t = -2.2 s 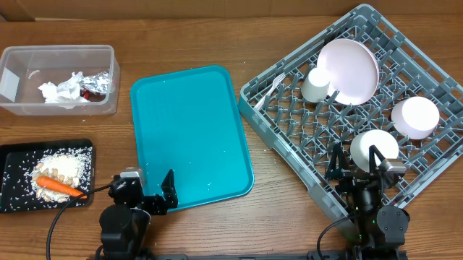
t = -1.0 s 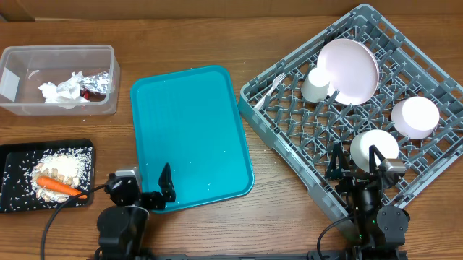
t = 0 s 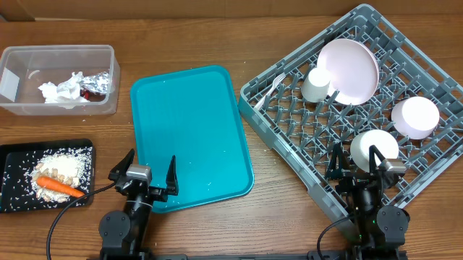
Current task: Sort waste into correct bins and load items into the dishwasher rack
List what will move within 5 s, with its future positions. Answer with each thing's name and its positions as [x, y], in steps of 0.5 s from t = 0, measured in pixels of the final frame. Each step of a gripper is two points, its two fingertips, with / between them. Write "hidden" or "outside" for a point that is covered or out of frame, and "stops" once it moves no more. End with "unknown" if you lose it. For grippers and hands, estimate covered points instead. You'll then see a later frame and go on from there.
grey dishwasher rack: [359, 119] [359, 119] [359, 119] [359, 119] [359, 119] [359, 119] [359, 119] [359, 119] [361, 118] [374, 114] [383, 112]
pink plate: [348, 72] [348, 72] [348, 72] [348, 72] [348, 72] [348, 72] [348, 72] [348, 72] [353, 70] [377, 65] [397, 62]
white cup: [316, 84] [316, 84] [316, 84] [316, 84] hidden hidden [316, 84] [316, 84] [321, 82] [344, 71] [362, 64]
white bowl: [374, 150] [374, 150] [374, 150] [374, 150] [374, 150] [374, 150] [374, 150] [374, 150] [376, 150] [384, 147] hidden
pink bowl: [415, 118] [415, 118] [415, 118] [415, 118] [415, 118] [415, 118] [415, 118] [415, 118] [419, 119] [434, 126] [442, 132]
white plastic fork: [271, 90] [271, 90] [271, 90] [271, 90] [271, 90] hidden hidden [271, 90] [271, 90] hidden [320, 53]
robot's right gripper: [336, 145]/[371, 147] [339, 144]/[374, 146] [335, 145]/[356, 140] [338, 148]/[352, 135] [302, 89]/[335, 82] [247, 121]/[278, 104] [253, 121]/[272, 110] [256, 128]/[270, 120] [262, 118]/[267, 116] [288, 91]/[292, 91] [300, 73]/[303, 73]

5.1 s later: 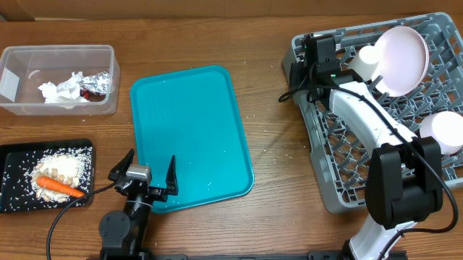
teal tray: [192, 138] [192, 138] [192, 138] [192, 138] [192, 138] [192, 138] [194, 134] [203, 125] [206, 124] [210, 123] [210, 123]
pink plate: [400, 61] [414, 61] [418, 61] stops
white cup: [365, 63] [378, 62] [382, 62] stops
pink bowl: [443, 133] [450, 137] stops
white plastic fork: [320, 53] [336, 53] [341, 53] [342, 53] [342, 53] [342, 53] [342, 53] [342, 53] [342, 53] [342, 53] hidden
robot's right gripper: [302, 70]/[304, 70] [322, 54]/[327, 55] [310, 47]/[334, 51] [234, 86]/[255, 81] [225, 120]/[242, 116] [231, 123]/[240, 121] [242, 119]/[245, 119] [257, 113]/[260, 113] [259, 114]/[266, 114] [254, 103]/[281, 101] [291, 93]/[328, 97]

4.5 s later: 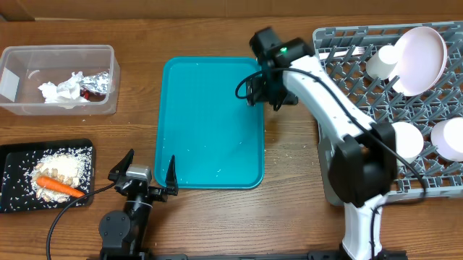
robot's right gripper: [254, 100]/[282, 99] [295, 96]/[332, 100] [284, 138]/[327, 146] [275, 131]/[316, 135] [280, 123]/[317, 120] [311, 145]/[344, 135] [317, 150]/[352, 136] [336, 144]/[374, 139] [343, 144]/[380, 147] stops

